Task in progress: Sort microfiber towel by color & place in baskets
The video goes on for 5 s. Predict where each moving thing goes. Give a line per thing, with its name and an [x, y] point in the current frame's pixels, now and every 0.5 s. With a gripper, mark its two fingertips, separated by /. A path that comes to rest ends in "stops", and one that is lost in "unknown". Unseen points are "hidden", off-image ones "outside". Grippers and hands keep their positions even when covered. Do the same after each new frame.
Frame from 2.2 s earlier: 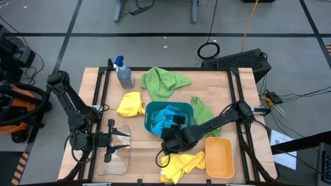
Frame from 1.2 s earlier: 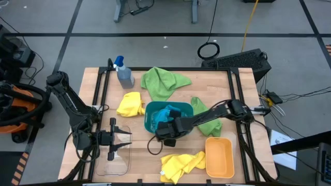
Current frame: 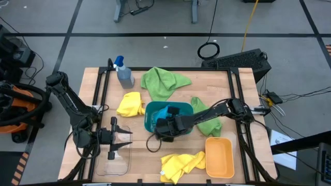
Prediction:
small yellow towel: [130, 105] [130, 105] [130, 105] [130, 105] [130, 105] [130, 105] [131, 104] [131, 103] [130, 109] [132, 124] [138, 141]
robot's left gripper: [133, 133]/[133, 142] [139, 129]/[139, 137] [138, 134]/[138, 142] [134, 123]/[134, 131] [131, 106]/[132, 115] [130, 105]/[132, 114] [131, 107]/[132, 111] [132, 106]/[132, 106] [126, 108]/[126, 108] [128, 125]/[128, 125] [132, 146]/[132, 147]
robot's right gripper: [166, 120]/[166, 120] [163, 127]/[164, 126] [175, 126]/[176, 122] [175, 141]/[176, 136] [171, 148]/[173, 143] [171, 152]/[173, 147] [169, 156]/[170, 151] [167, 157]/[168, 152] [158, 150]/[159, 146] [145, 156]/[147, 148] [140, 150]/[145, 137]

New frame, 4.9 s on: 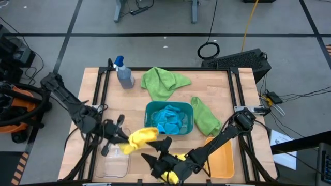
small yellow towel: [139, 139] [137, 145] [136, 146] [137, 146] [132, 150] [147, 155] [189, 163] [210, 164] [212, 160] [213, 156] [214, 152]
robot's left gripper: [133, 142]/[133, 143] [134, 147]/[133, 148] [133, 149]/[133, 150] [133, 150]/[131, 155] [127, 143]/[126, 150] [127, 136]/[126, 143] [127, 136]/[126, 143] [127, 136]/[126, 143] [129, 132]/[129, 140] [131, 133]/[130, 140] [132, 133]/[132, 140]
robot's right gripper: [141, 152]/[145, 140] [134, 157]/[137, 142] [133, 152]/[135, 140] [136, 147]/[137, 146] [135, 153]/[135, 153] [144, 158]/[144, 157] [194, 159]/[194, 158] [205, 167]/[205, 166] [213, 156]/[214, 156] [225, 149]/[225, 149] [216, 149]/[217, 147]

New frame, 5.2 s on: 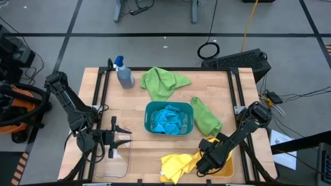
large yellow towel: [181, 165] [181, 165] [181, 165] [181, 165] [181, 165] [181, 165] [180, 165] [179, 164] [174, 161] [158, 150] [147, 149]
robot's left gripper: [132, 133]/[132, 140] [132, 134]/[132, 141] [132, 136]/[131, 143] [132, 136]/[131, 143] [132, 136]/[131, 143] [132, 136]/[131, 143] [132, 136]/[131, 143] [134, 138]/[133, 145] [134, 140]/[133, 147] [141, 147]/[139, 155] [142, 144]/[140, 158]
robot's right gripper: [215, 150]/[217, 146] [217, 158]/[223, 150] [226, 156]/[227, 155] [219, 155]/[219, 155] [218, 159]/[218, 159] [195, 165]/[196, 161] [183, 167]/[187, 156] [184, 163]/[185, 159] [179, 159]/[179, 159] [163, 149]/[163, 148] [150, 152]/[150, 151]

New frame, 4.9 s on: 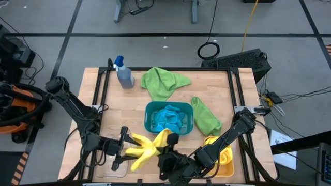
large yellow towel: [148, 149] [143, 150] [139, 152] [136, 152] [133, 150] [133, 149] [135, 152] [140, 156] [145, 161] [164, 165] [191, 170]
robot's left gripper: [142, 145]/[139, 158] [146, 141]/[142, 158] [147, 147]/[145, 156] [141, 151]/[140, 153] [137, 149]/[137, 151] [137, 149]/[137, 151] [134, 156]/[133, 160] [135, 151]/[132, 163] [132, 151]/[128, 166] [132, 147]/[129, 164] [135, 143]/[133, 159]
robot's right gripper: [153, 149]/[153, 148] [141, 149]/[141, 148] [137, 152]/[138, 149] [145, 157]/[146, 148] [141, 161]/[143, 151] [135, 156]/[137, 145] [136, 158]/[138, 147] [136, 150]/[136, 149] [147, 153]/[147, 153] [177, 159]/[177, 159] [214, 166]/[214, 166]

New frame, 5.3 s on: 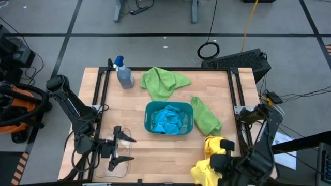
large yellow towel: [208, 173] [214, 162] [221, 151] [219, 156] [217, 160] [217, 160] [217, 161] [217, 162] [218, 160] stops
robot's right gripper: [215, 163]/[215, 163] [225, 152]/[225, 152] [231, 143]/[231, 143] [229, 155]/[229, 155] [222, 159]/[222, 159] [220, 159]/[221, 159] [226, 161]/[228, 154] [217, 172]/[217, 171] [222, 159]/[222, 159] [221, 161]/[221, 161] [220, 164]/[220, 164]

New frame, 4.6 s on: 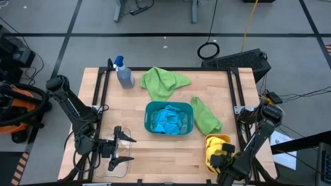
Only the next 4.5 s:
robot's right gripper: [222, 162]/[222, 162] [214, 161]/[214, 161] [216, 152]/[216, 152] [216, 156]/[216, 156] [218, 149]/[218, 149] [210, 135]/[210, 135] [202, 125]/[203, 123] [205, 130]/[210, 122] [205, 131]/[209, 124] [206, 129]/[206, 129]

